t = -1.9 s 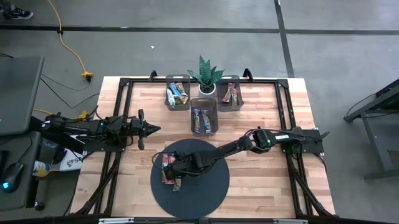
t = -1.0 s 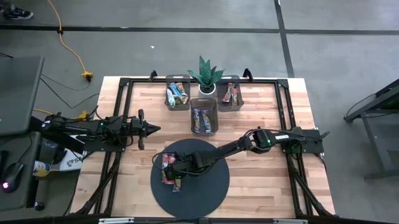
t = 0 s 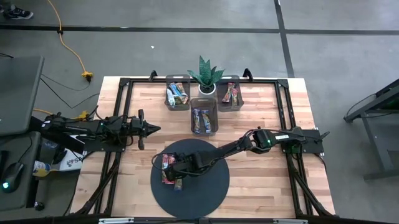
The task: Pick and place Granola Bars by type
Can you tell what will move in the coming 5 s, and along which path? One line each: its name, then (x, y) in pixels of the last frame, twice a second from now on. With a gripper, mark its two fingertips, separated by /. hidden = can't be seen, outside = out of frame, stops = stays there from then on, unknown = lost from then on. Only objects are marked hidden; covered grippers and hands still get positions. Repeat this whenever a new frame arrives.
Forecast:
blue granola bar: (178, 177) (178, 171) (181, 155) (186, 133) (193, 126) (198, 119) stops
right gripper: (176, 174)/(180, 175) (175, 170)/(180, 170) (179, 154)/(183, 154) (185, 133)/(189, 133) (191, 124)/(195, 124) (196, 116)/(200, 116) stops

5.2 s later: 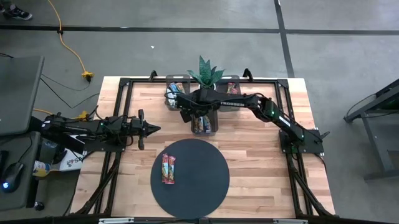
right gripper: (198, 118)/(203, 117) (198, 119)/(203, 118) (196, 119)/(204, 118) (190, 125)/(198, 126) (180, 145)/(188, 146) (173, 170)/(182, 172) (167, 171)/(176, 173) (163, 165)/(172, 167) (161, 164)/(170, 166) (163, 164)/(170, 167) (166, 166)/(172, 168)

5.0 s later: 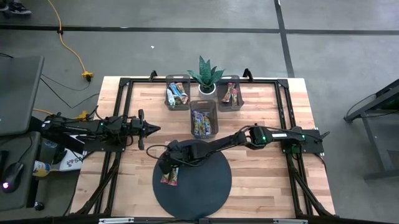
red granola bar: (168, 169) (168, 169) (168, 166) (168, 163) (170, 159) (170, 159) (170, 155) (177, 145) (190, 122) (215, 97) (241, 77)
right gripper: (166, 166)/(172, 168) (166, 166)/(172, 168) (167, 163)/(172, 165) (167, 160)/(172, 163) (169, 157)/(173, 159) (169, 156)/(173, 159) (169, 152)/(174, 154) (176, 142)/(180, 145) (189, 120)/(193, 122) (214, 95)/(218, 98) (239, 75)/(243, 78)

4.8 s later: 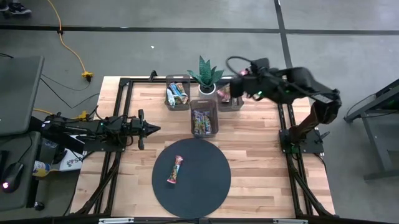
red granola bar: (233, 82) (252, 69) (254, 68) (251, 69) (252, 69) (250, 73) (239, 88) (232, 93) (231, 94) stops
right gripper: (232, 80)/(236, 83) (251, 67)/(254, 70) (252, 66)/(256, 69) (249, 68)/(252, 71) (251, 68)/(254, 70) (248, 72)/(252, 74) (237, 86)/(241, 88) (230, 91)/(234, 93) (229, 92)/(235, 94) (227, 90)/(236, 94) (231, 73)/(240, 80)

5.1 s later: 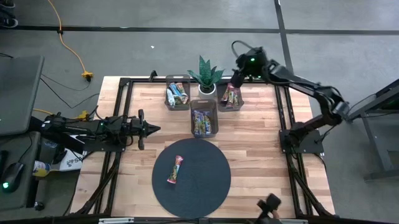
right gripper: (232, 70)/(241, 78) (232, 57)/(229, 65) (218, 66)/(213, 76) (188, 82)/(182, 95) (168, 107)/(161, 117) (162, 141)/(156, 149) (165, 160)/(162, 170) (169, 162)/(168, 172) (171, 164)/(173, 174) (171, 166)/(178, 172) (173, 167)/(179, 171)

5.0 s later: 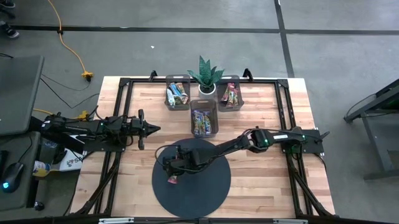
red granola bar: (176, 170) (175, 170) (174, 171) (172, 173) (173, 175) (177, 168) (188, 147) (211, 127) (225, 110) (233, 99) (236, 95)
right gripper: (173, 167)/(179, 171) (172, 167)/(178, 171) (172, 168)/(177, 171) (171, 169)/(175, 171) (171, 170)/(176, 171) (174, 163)/(179, 164) (185, 144)/(190, 144) (208, 124)/(213, 125) (223, 108)/(228, 108) (231, 98)/(236, 97) (233, 95)/(238, 94)

